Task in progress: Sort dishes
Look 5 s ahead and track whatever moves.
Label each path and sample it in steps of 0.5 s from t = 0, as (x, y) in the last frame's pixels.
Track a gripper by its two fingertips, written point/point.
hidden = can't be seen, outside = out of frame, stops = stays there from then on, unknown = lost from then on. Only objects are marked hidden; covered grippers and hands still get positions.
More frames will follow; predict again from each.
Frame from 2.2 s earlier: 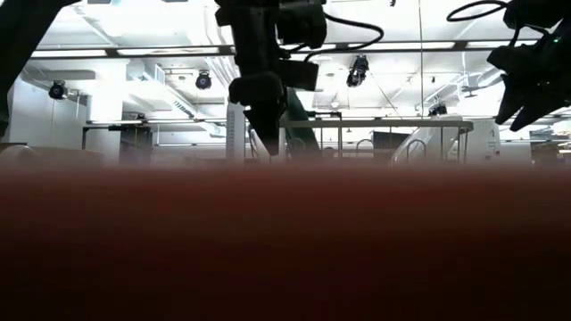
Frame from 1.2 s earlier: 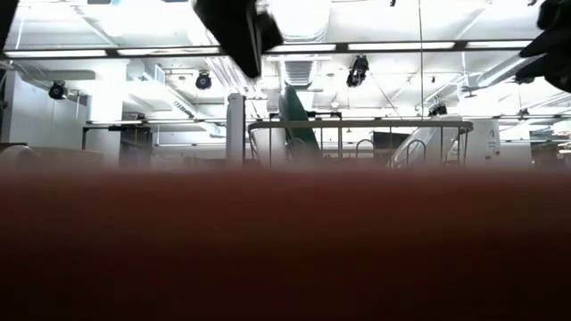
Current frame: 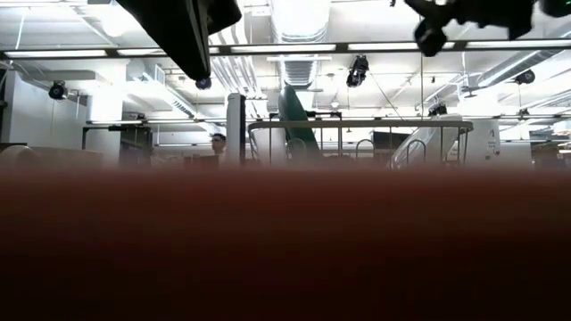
pink plate: (285, 245) (285, 245) (285, 245) (285, 237) (285, 196) (285, 155) (349, 74) (404, 2) (377, 26) (390, 96) (390, 99)
left gripper: (198, 81)/(208, 77) (182, 114)/(195, 108) (148, 151)/(169, 144) (62, 196)/(103, 187) outside outside outside (236, 17)/(247, 8) (239, 14)/(244, 9) (239, 36)/(245, 32) (226, 65)/(232, 62)
right gripper: (439, 22)/(512, 37) outside outside (491, 67)/(526, 58) outside outside outside outside (405, 16)/(413, 15) (406, 81)/(413, 77) (402, 84)/(410, 80)

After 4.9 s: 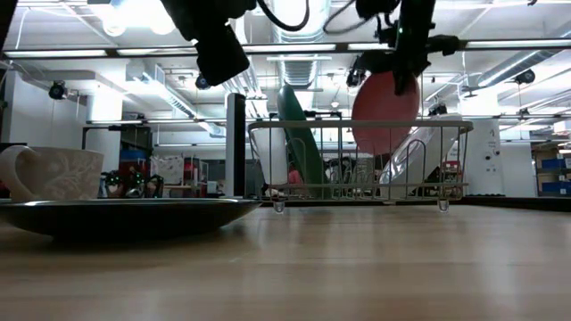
pink plate: (385, 111) (410, 50) (427, 150) (443, 214) (459, 229) (473, 243) (473, 243) (476, 243) (482, 243) stops
dark green floral plate: (125, 219) (125, 219) (125, 219) (125, 219) (125, 219) (138, 220) (171, 220) (184, 220) (190, 220) (186, 217) (191, 193)
left gripper: (241, 68)/(247, 64) (167, 56)/(171, 53) (141, 109)/(148, 104) (116, 161)/(126, 156) (90, 201)/(103, 195) (84, 214)/(100, 209) (116, 214)/(129, 209) (130, 212)/(143, 207) (135, 211)/(147, 206) (103, 212)/(115, 207) (130, 229)/(141, 221)
right gripper: (398, 95)/(406, 91) (418, 41)/(426, 38) (424, 117)/(433, 119) (434, 164)/(444, 171) (486, 181)/(500, 189) (482, 182)/(502, 191) (323, 128)/(342, 152) (299, 176)/(324, 195) (273, 201)/(302, 222) (279, 202)/(290, 213) (247, 176)/(264, 191)

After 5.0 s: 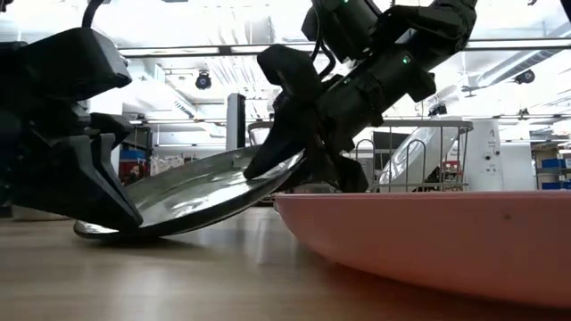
dark green floral plate: (191, 193) (259, 116) (327, 39) (370, 52) (387, 104) (384, 119) (382, 134) (381, 142) (380, 148) (380, 150) (380, 152)
left gripper: (130, 229)/(141, 221) (156, 137)/(164, 129) (182, 45)/(186, 37) (193, 39)/(199, 32) (211, 61)/(218, 54) (211, 65)/(218, 58) (211, 69)/(218, 62) (211, 70)/(219, 63) (212, 73)/(219, 66) (212, 79)/(220, 73) (217, 79)/(224, 74)
right gripper: (247, 176)/(264, 191) (299, 99)/(312, 110) (351, 22)/(360, 29) (387, 34)/(395, 38) (399, 86)/(407, 84) (396, 100)/(404, 98) (393, 113)/(400, 111) (390, 119)/(401, 118) (388, 121)/(404, 120) (392, 108)/(413, 107) (406, 97)/(430, 95)

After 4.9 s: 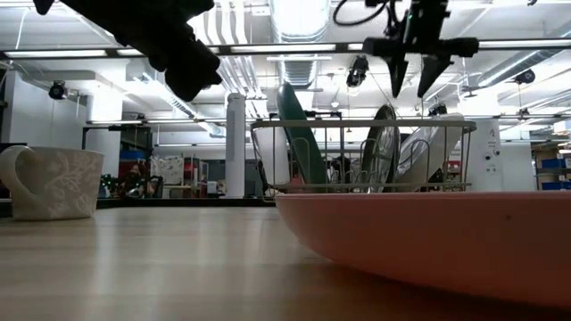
pink plate: (482, 243) (482, 243) (482, 243) (473, 224) (458, 193) (444, 159) (431, 123) (423, 115) (430, 148) (449, 130) (480, 22)
left gripper: (212, 84)/(220, 79) (233, 59)/(240, 53) (255, 34)/(260, 27) (277, 104)/(285, 95) (291, 211)/(305, 202) (288, 238)/(303, 226) (280, 244)/(297, 231) (276, 246)/(294, 233) (291, 239)/(307, 226) (278, 210)/(291, 198) (217, 151)/(228, 144)
right gripper: (395, 98)/(420, 97) (448, 91)/(470, 89) (502, 84)/(519, 80) (517, 116)/(533, 120) (513, 138)/(539, 158) (509, 119)/(538, 144) (505, 91)/(536, 117) (497, 78)/(525, 103) (488, 89)/(508, 103) (483, 99)/(498, 105) outside

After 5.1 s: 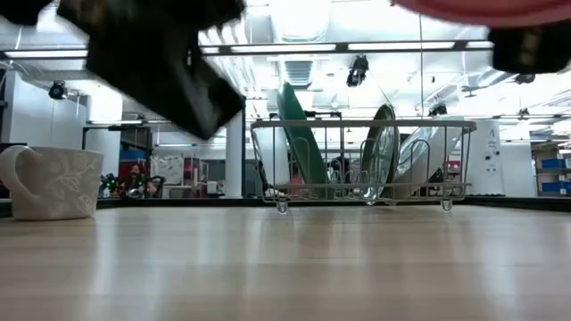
pink plate: (486, 0) hidden hidden (340, 0) (329, 0) (337, 18) (314, 13) (296, 10) (287, 25) (280, 36) (282, 24)
left gripper: (205, 139)/(215, 133) (236, 35)/(243, 27) (201, 91)/(207, 86) (190, 96)/(196, 92) outside outside outside (247, 5)/(250, 24) (258, 18)/(256, 30) (268, 25)/(261, 31) (270, 8)/(264, 14)
right gripper: outside outside outside outside outside (386, 24)/(395, 26) (366, 11)/(375, 14) (348, 1)/(359, 5) (335, 8)/(348, 13) (321, 13)/(340, 19) (316, 12)/(342, 21)

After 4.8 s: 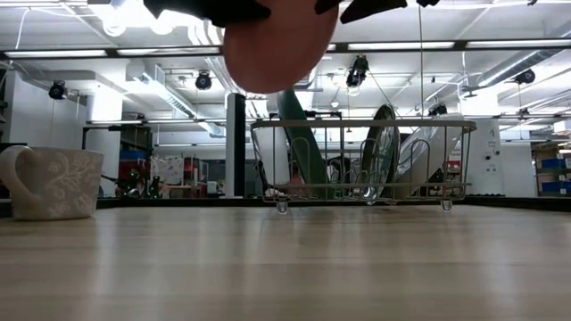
pink plate: (281, 31) (283, 13) (284, 0) (321, 41) (359, 82) (357, 106) (353, 126) (355, 134) (357, 142) (356, 148) (352, 150)
left gripper: (270, 13)/(264, 21) (270, 0)/(264, 5) (270, 0)/(262, 6) (261, 9)/(259, 10) (252, 18)/(256, 14) (252, 22)/(256, 17) (251, 30)/(255, 26) (250, 32)/(254, 28) (249, 34)/(253, 30) (247, 36)/(252, 32) (246, 38)/(250, 34)
right gripper: (316, 12)/(342, 21) outside (319, 2)/(335, 4) (352, 41)/(364, 41) (384, 80)/(392, 78) (380, 100)/(387, 97) (375, 118)/(382, 114) (370, 121)/(380, 119) (364, 124)/(378, 123) (360, 123)/(378, 122) (356, 116)/(380, 113)

